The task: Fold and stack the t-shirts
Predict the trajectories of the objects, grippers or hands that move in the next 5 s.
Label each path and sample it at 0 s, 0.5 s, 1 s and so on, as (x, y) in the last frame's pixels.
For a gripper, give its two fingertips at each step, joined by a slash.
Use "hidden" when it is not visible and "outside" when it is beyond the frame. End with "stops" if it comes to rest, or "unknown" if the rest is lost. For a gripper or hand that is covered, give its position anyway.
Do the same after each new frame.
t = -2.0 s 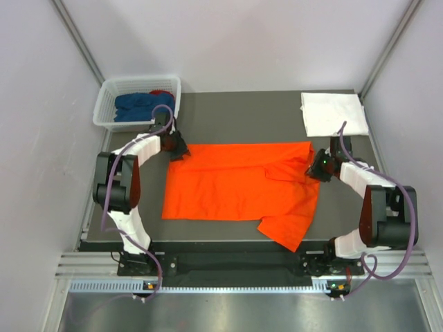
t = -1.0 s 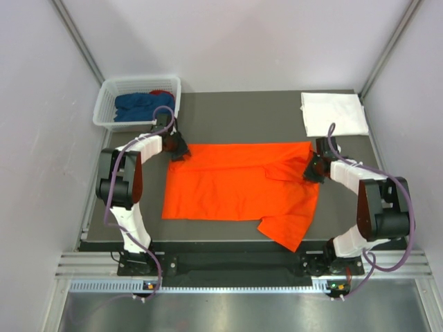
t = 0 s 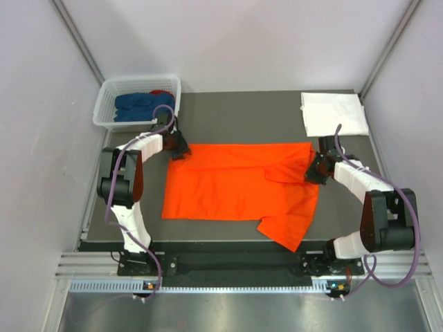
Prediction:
robot's left gripper: (184, 157)/(190, 153) (184, 157)/(190, 153) (183, 157)/(190, 153) (184, 157)/(190, 153) (183, 157)/(190, 153) (183, 156)/(190, 151) (171, 157)/(180, 152) (169, 177)/(180, 170) (171, 186)/(183, 179) (169, 186)/(181, 179) (154, 189)/(164, 181)
robot's right gripper: (306, 180)/(306, 180) (307, 181)/(307, 181) (307, 185)/(309, 186) (308, 150)/(308, 150) (308, 162)/(308, 162) (308, 159)/(310, 159) (301, 181)/(307, 184) (297, 235)/(303, 237) (290, 244)/(297, 247) (291, 245)/(291, 245) (291, 232)/(291, 232)

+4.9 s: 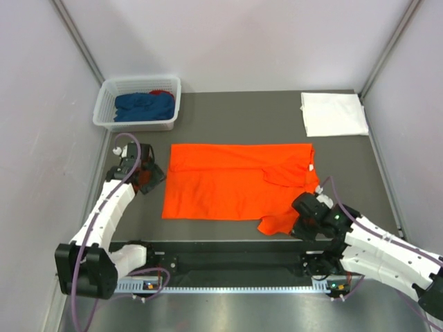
orange t-shirt: (244, 185) (243, 184) (243, 183) (242, 182) (241, 182) (241, 180) (240, 177) (239, 173) stops
robot's left gripper: (154, 187)/(163, 179) (161, 206)/(167, 199) (159, 217)/(165, 209) (164, 227)/(169, 219) (164, 218)/(164, 218) (164, 212)/(164, 212) (161, 203)/(161, 203) (161, 189)/(161, 189) (163, 179)/(163, 179) (164, 179)/(164, 179) (166, 176)/(166, 176)
robot's right gripper: (291, 233)/(291, 233) (292, 224)/(292, 224) (292, 223)/(292, 223) (292, 220)/(292, 220) (295, 218)/(295, 218) (296, 211)/(296, 211) (297, 203)/(297, 203) (300, 188)/(300, 188) (309, 174)/(309, 174) (302, 178)/(302, 178) (305, 182)/(305, 182)

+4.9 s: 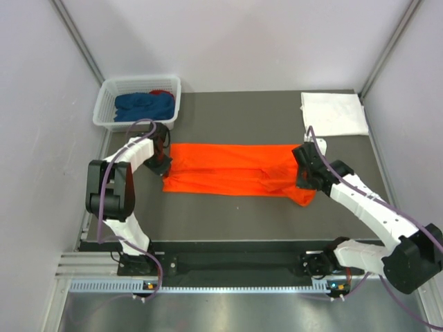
robot's left gripper: (166, 176)/(166, 176) (167, 174)/(167, 174) (162, 166)/(167, 161) (163, 169)/(170, 164) (170, 178)/(175, 174) (172, 175)/(172, 175) (165, 172)/(171, 168) (166, 175)/(172, 172) (164, 174)/(172, 171) (168, 174)/(168, 174) (166, 174)/(166, 174)
robot's right gripper: (304, 182)/(304, 182) (306, 182)/(306, 182) (304, 182)/(304, 182) (303, 183)/(303, 183) (304, 183)/(304, 183) (304, 182)/(304, 182) (303, 182)/(303, 182) (302, 182)/(302, 182) (300, 181)/(300, 181) (299, 177)/(299, 177) (300, 169)/(300, 169)

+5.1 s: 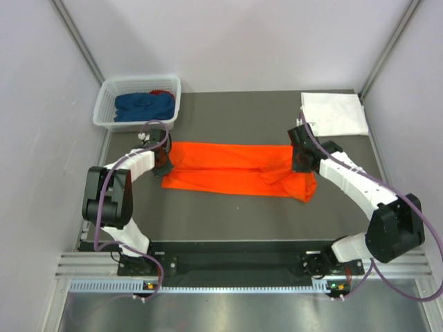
robot's left gripper: (166, 174)/(166, 174) (166, 173)/(166, 173) (162, 175)/(168, 172) (161, 164)/(169, 160) (182, 168)/(190, 165) (186, 169)/(194, 167) (181, 181)/(189, 178) (164, 193)/(172, 187) (162, 188)/(165, 186) (161, 185)/(161, 185) (162, 185)/(162, 185)
robot's right gripper: (301, 168)/(301, 168) (298, 162)/(298, 162) (300, 163)/(303, 164) (282, 167)/(289, 171) (267, 175)/(273, 180) (263, 152)/(269, 157) (292, 176)/(299, 179) (295, 197)/(302, 199) (295, 199)/(303, 201) (301, 202)/(306, 207) (310, 202)/(313, 207)

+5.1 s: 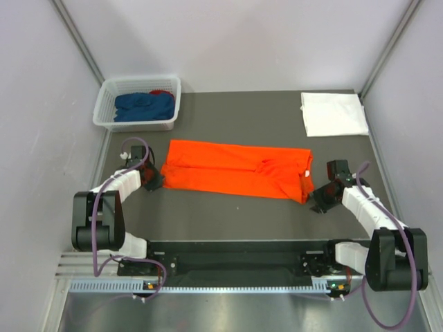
robot's right gripper: (309, 202)/(311, 207) (304, 199)/(307, 204) (306, 198)/(308, 202) (307, 195)/(309, 199) (312, 198)/(312, 198) (321, 207)/(321, 207) (311, 183)/(317, 187) (297, 192)/(305, 194) (301, 195)/(301, 195) (307, 188)/(308, 188) (307, 189)/(311, 192)

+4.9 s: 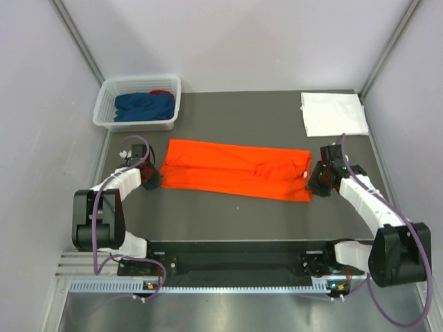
robot's left gripper: (159, 184)/(159, 184) (159, 184)/(159, 184) (159, 184)/(159, 184) (154, 183)/(160, 178) (164, 164)/(171, 159) (216, 145)/(223, 143) (250, 161)/(257, 161) (255, 166)/(263, 166) (264, 164)/(264, 164) (265, 161)/(265, 161) (266, 156)/(266, 156)
robot's right gripper: (307, 189)/(312, 191) (305, 200)/(309, 203) (311, 202)/(313, 203) (309, 197)/(315, 200) (284, 161)/(295, 162) (286, 161)/(295, 161) (286, 156)/(293, 156) (284, 158)/(291, 158) (289, 158)/(289, 158) (295, 155)/(295, 155) (296, 152)/(296, 152)

